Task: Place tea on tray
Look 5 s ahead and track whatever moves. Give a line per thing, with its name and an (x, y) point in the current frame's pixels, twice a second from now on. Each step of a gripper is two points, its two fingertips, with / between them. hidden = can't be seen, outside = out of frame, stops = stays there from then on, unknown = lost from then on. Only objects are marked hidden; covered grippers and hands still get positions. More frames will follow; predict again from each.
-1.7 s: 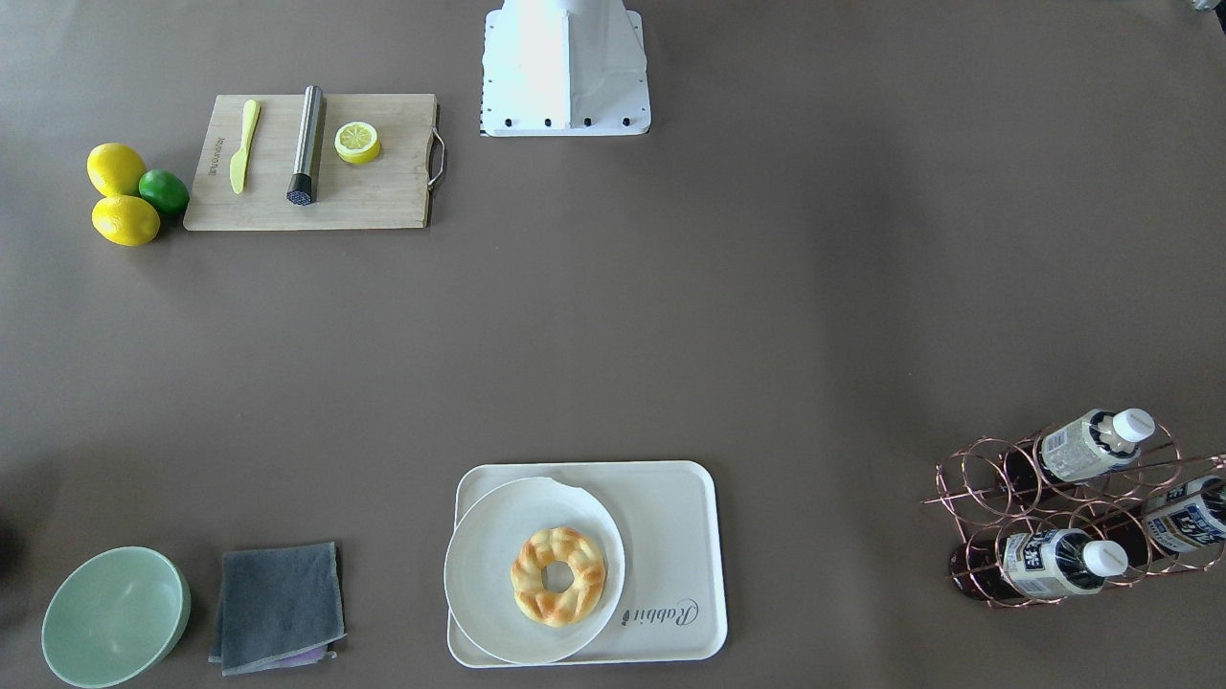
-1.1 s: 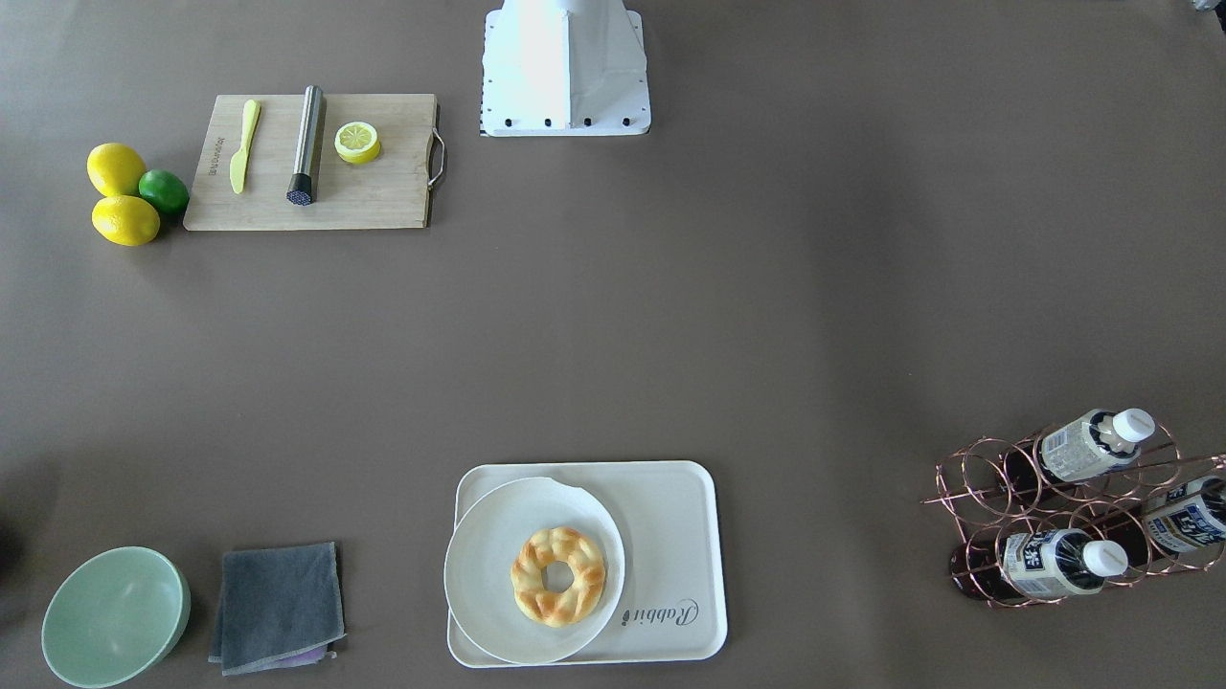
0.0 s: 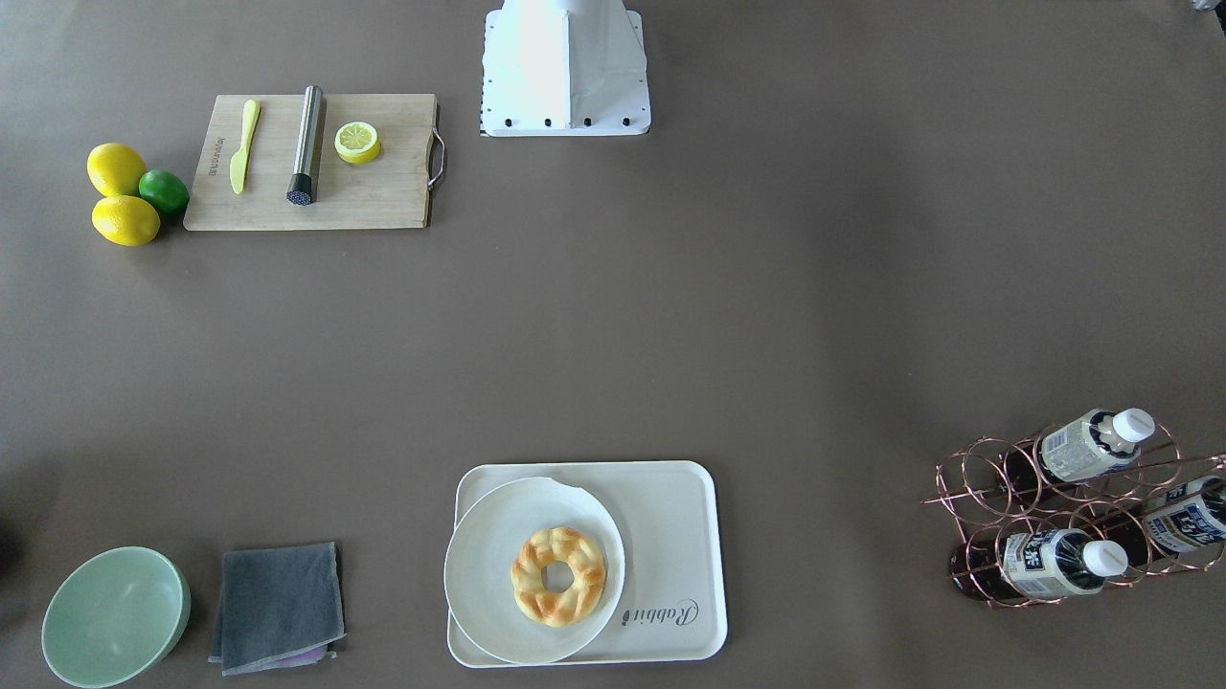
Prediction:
robot's left gripper: outside outside outside outside outside/(1188, 294) (1213, 316)/(1139, 304) (1182, 354)/(1102, 348) (1180, 395)/(1093, 396) (1158, 420)/(1070, 420) (1165, 422)/(1074, 420) (1167, 428)/(1078, 424)

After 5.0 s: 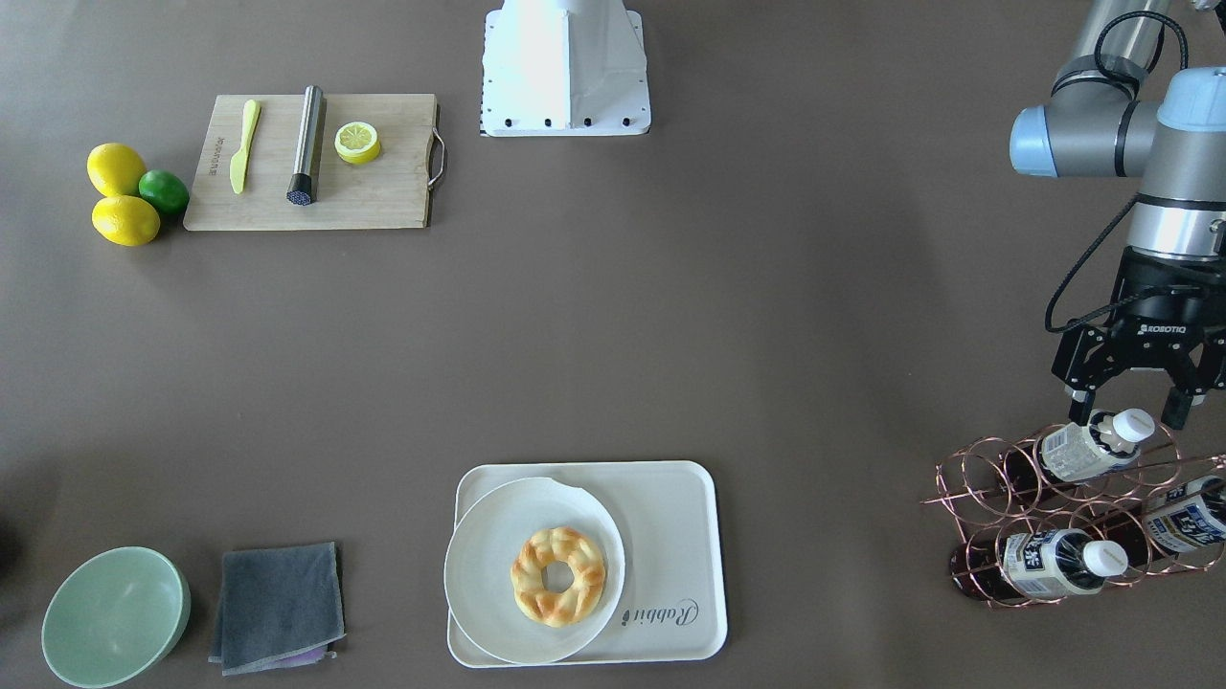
tea bottle with white cap: (1075, 452) (1075, 452) (1075, 452) (1075, 452) (1075, 452) (1085, 448) (1109, 424) (1119, 378) (925, 342) (733, 306) (643, 293)
robot's left gripper: (1168, 429)/(1078, 424) (1176, 434)/(1092, 430) (1166, 436)/(1101, 431) (1166, 434)/(1102, 430) (1156, 435)/(1107, 432) (1146, 432)/(1114, 430) (1221, 417)/(1189, 413) outside (1128, 261)/(1088, 247) (773, 265)/(738, 250) (657, 270)/(627, 259)

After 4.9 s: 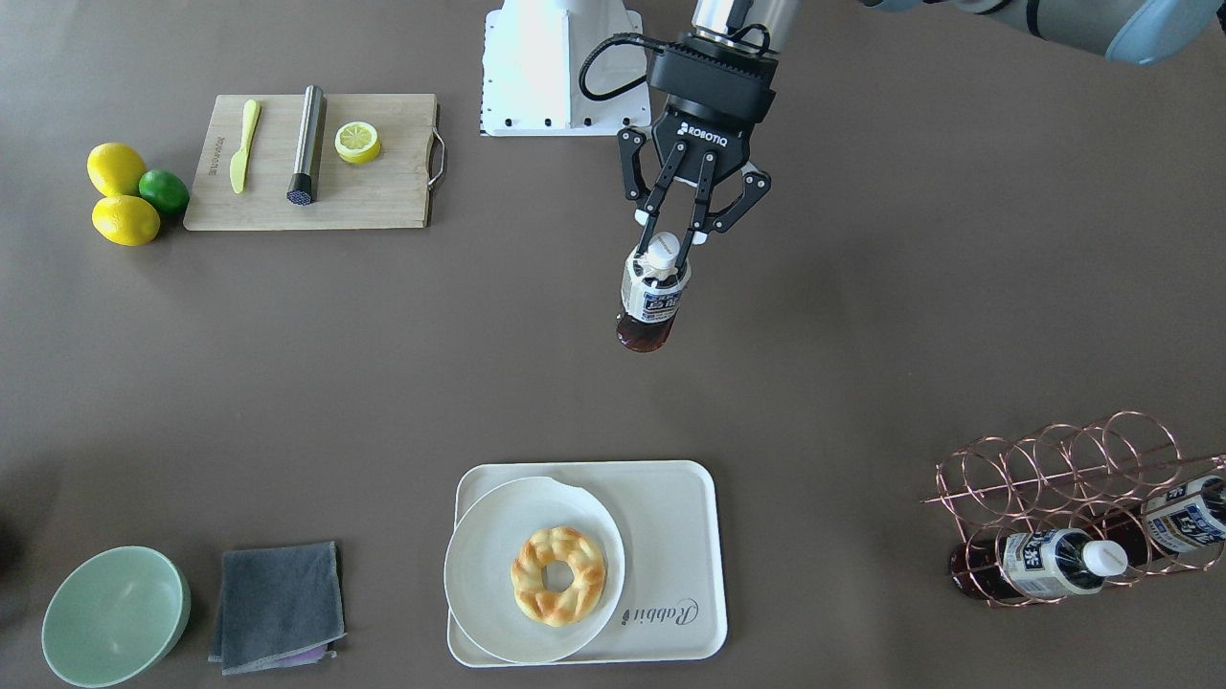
tea bottle with white cap: (651, 295) (615, 286) (579, 277) stops
robot's left gripper: (672, 264)/(641, 252) (611, 264)/(584, 253) (582, 244)/(557, 234) (584, 244)/(558, 234) (584, 243)/(558, 233) (583, 242)/(557, 232) (582, 240)/(556, 231) (605, 232)/(533, 205) (638, 235)/(562, 202) (895, 274)/(811, 241) outside/(1152, 233)

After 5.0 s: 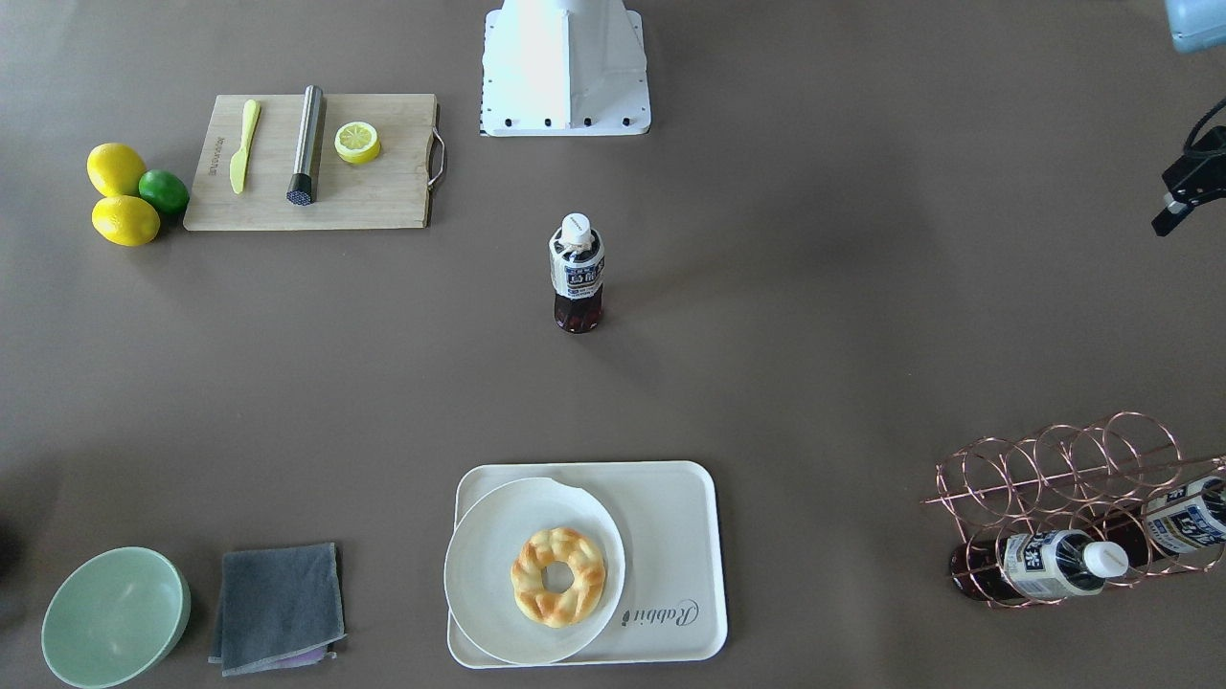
robot's left gripper: outside/(1159, 232) outside outside outside outside outside outside outside stops
robot's right gripper: outside outside outside outside outside outside outside (215, 251)/(117, 296) (529, 198)/(446, 241) (614, 175)/(538, 211) (624, 214)/(550, 245)

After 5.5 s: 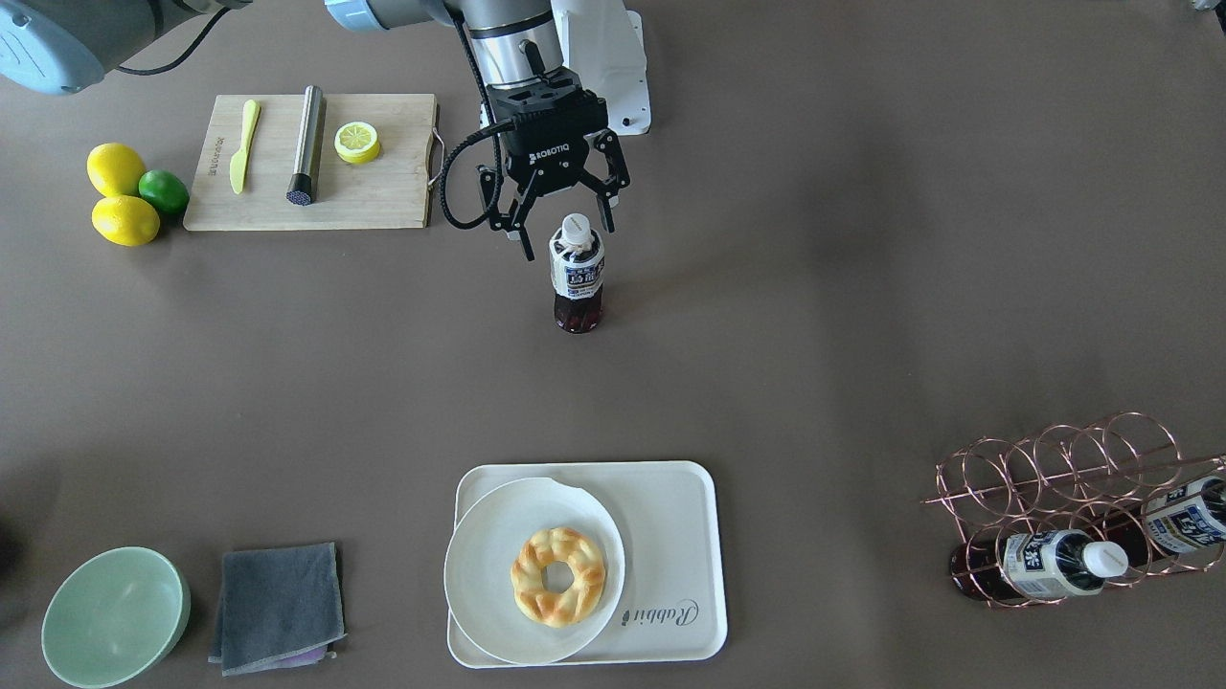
tea bottle with white cap: (577, 276) (577, 276) (579, 276) (586, 277) (592, 277) (624, 334) (663, 408) (673, 454) (669, 486) (664, 519) (659, 530)
robot's right gripper: (606, 231)/(533, 257) (600, 226)/(532, 251) (605, 221)/(540, 244) (598, 225)/(556, 241) (603, 222)/(577, 232) (622, 256)/(592, 267) (692, 352)/(658, 361) (711, 452)/(678, 460) (701, 488)/(669, 495) (696, 495)/(664, 501) (701, 494)/(656, 502)

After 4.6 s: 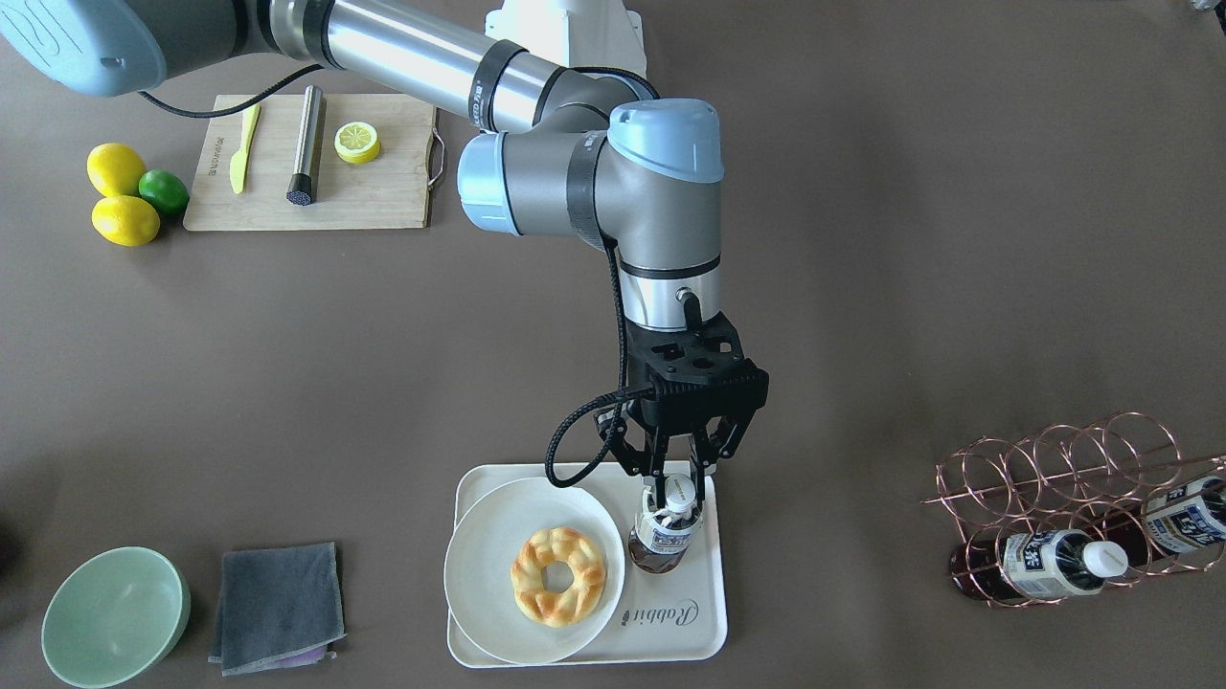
robot's right gripper: (696, 495)/(663, 502) (710, 489)/(648, 501) (753, 459)/(655, 479) (622, 369)/(519, 380) (340, 362)/(239, 367) (117, 302)/(20, 310) outside outside outside outside outside

